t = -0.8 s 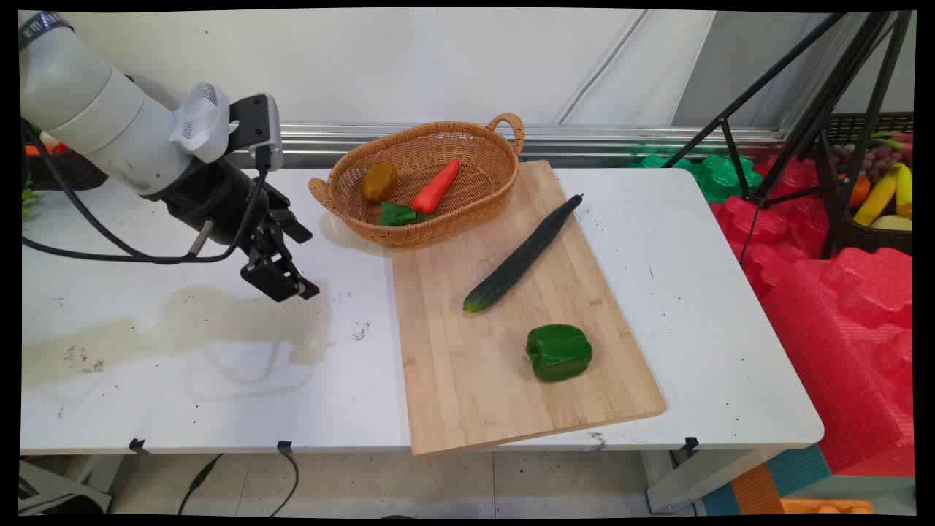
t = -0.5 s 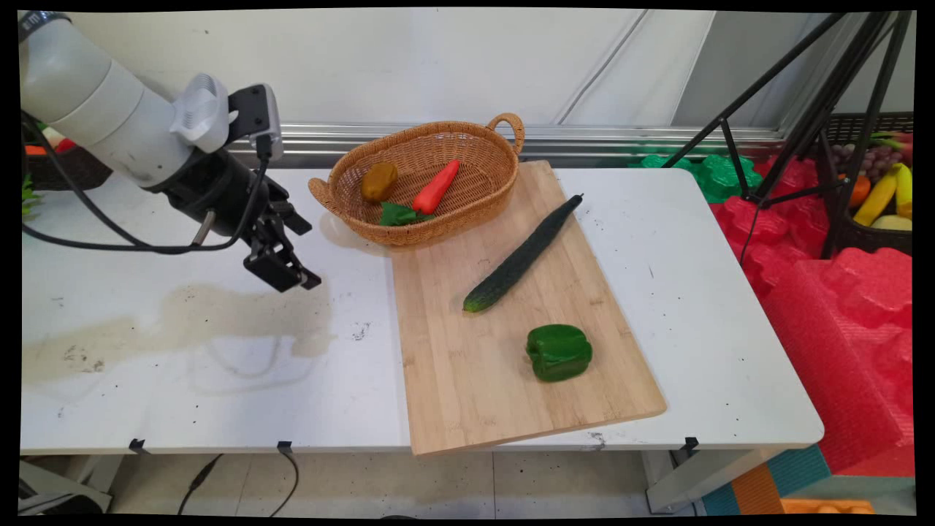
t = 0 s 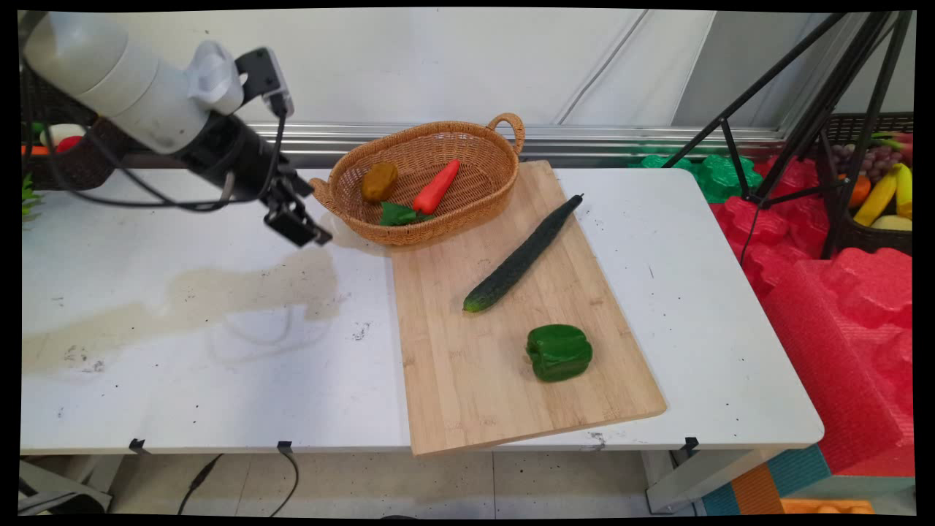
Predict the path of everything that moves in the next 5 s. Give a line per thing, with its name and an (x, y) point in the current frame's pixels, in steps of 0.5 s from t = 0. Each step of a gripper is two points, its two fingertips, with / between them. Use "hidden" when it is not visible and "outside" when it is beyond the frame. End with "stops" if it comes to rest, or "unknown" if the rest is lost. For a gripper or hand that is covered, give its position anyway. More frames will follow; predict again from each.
brown potato: (378, 181) (378, 181) (378, 181) (378, 181) (379, 181) (380, 179) (389, 180) (402, 182) (414, 198) (424, 253) (440, 302)
black robot gripper: (329, 238)/(311, 190) (349, 213)/(333, 175) (368, 187)/(355, 160) (383, 191)/(367, 163) (393, 196)/(377, 168) (395, 189)/(381, 167) (404, 191)/(391, 167) (416, 197)/(404, 169) (426, 218)/(414, 183) (431, 277)/(421, 238) (444, 325)/(437, 286)

